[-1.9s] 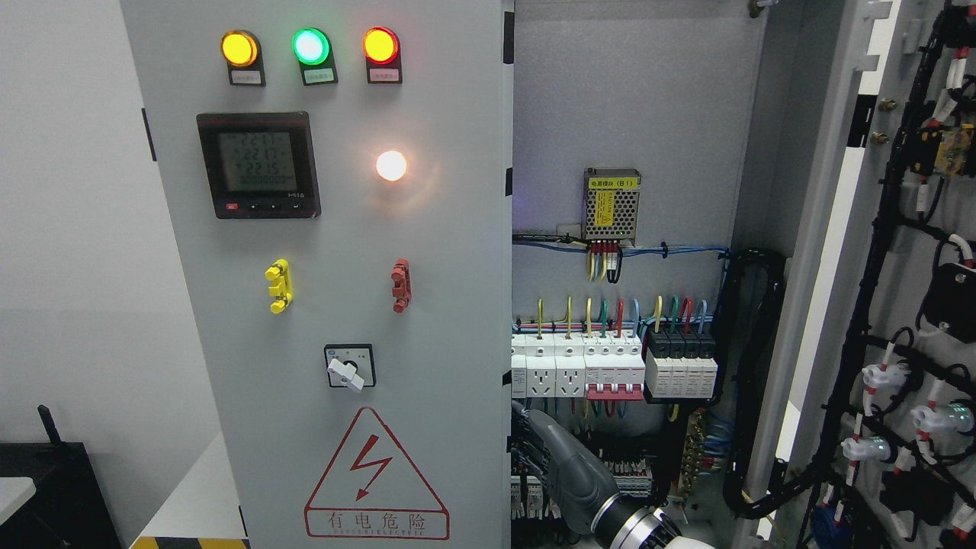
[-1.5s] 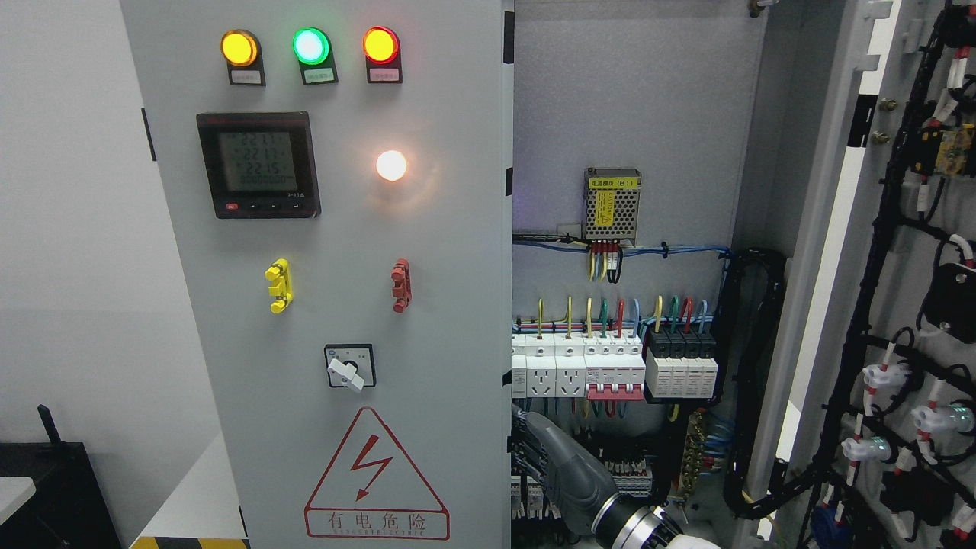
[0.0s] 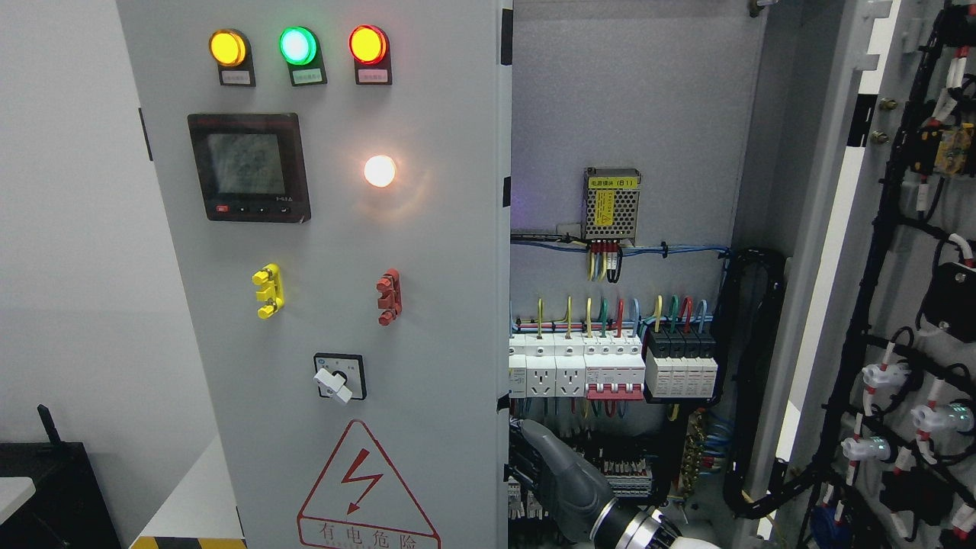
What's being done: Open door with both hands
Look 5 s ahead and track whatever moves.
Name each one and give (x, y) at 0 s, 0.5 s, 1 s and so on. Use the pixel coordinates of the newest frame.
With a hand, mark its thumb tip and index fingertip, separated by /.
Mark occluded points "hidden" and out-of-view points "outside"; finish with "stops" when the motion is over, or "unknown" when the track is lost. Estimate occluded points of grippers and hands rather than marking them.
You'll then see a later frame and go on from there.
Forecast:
grey cabinet door with indicator lights, meter and warning sign: (331, 278) (331, 278) (328, 279) (325, 281) (319, 283) (313, 284) (306, 286) (295, 288) (282, 289) (266, 290) (246, 292)
right robot hand: (511, 421)/(486, 445) (509, 433)/(486, 457) (505, 439)/(483, 468) (500, 446)/(479, 479) (494, 457)/(473, 496) (484, 473)/(465, 513) (473, 493)/(456, 531) (458, 508)/(444, 544) (438, 524)/(423, 547) (421, 537)/(404, 547) outside

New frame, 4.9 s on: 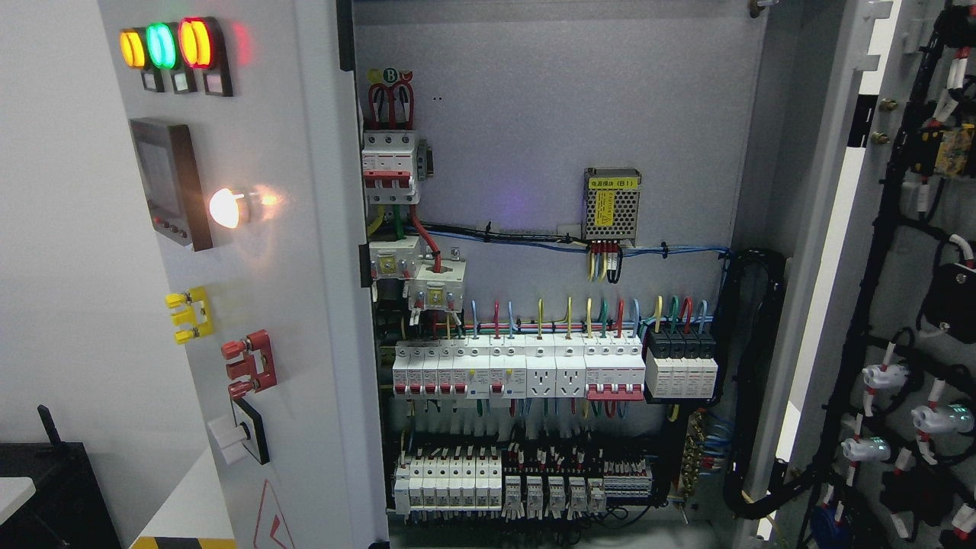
grey cabinet door with indicator lights, meter and warning sign: (250, 291) (229, 292) (209, 293) (188, 293) (165, 293) (147, 293) (136, 293) stops

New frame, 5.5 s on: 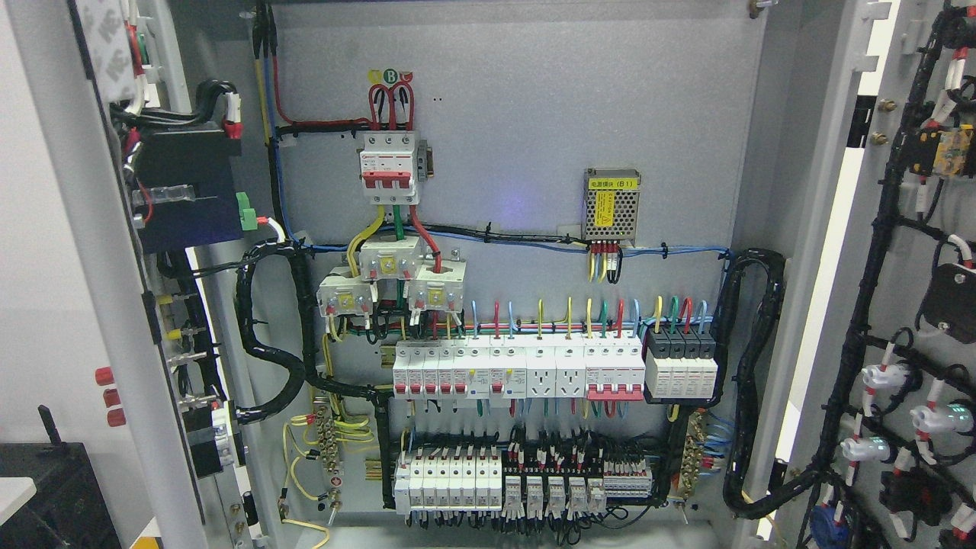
grey cabinet door with indicator lights, meter and warning sign: (139, 293) (139, 293) (139, 293) (139, 293) (139, 293) (139, 293) (139, 293) (139, 293) (116, 293) (95, 293) (84, 293)

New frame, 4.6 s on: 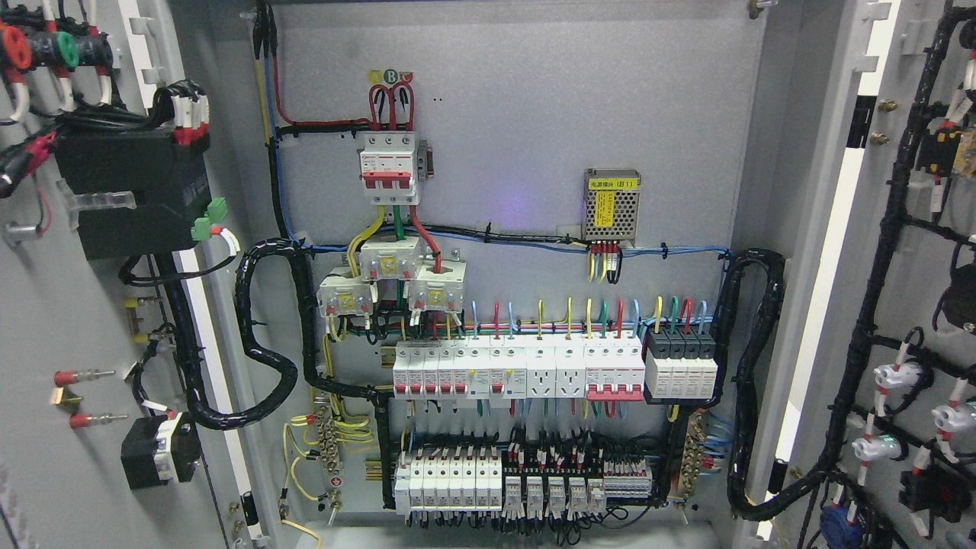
grey cabinet door with indicator lights, meter and warning sign: (92, 293) (82, 293) (77, 293) (71, 293) (66, 293) stops
left robot hand: outside outside outside (3, 547)/(23, 538) outside outside outside outside outside outside (0, 496)/(5, 465)

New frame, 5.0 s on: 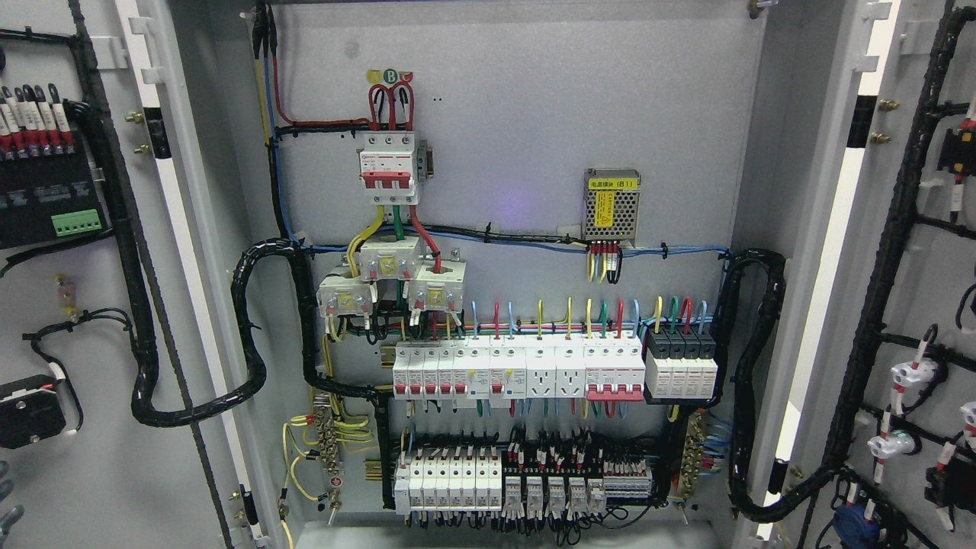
left robot hand: (0, 496)/(5, 465) (86, 511)/(114, 475) (138, 541)/(161, 523) outside outside outside outside outside outside outside outside

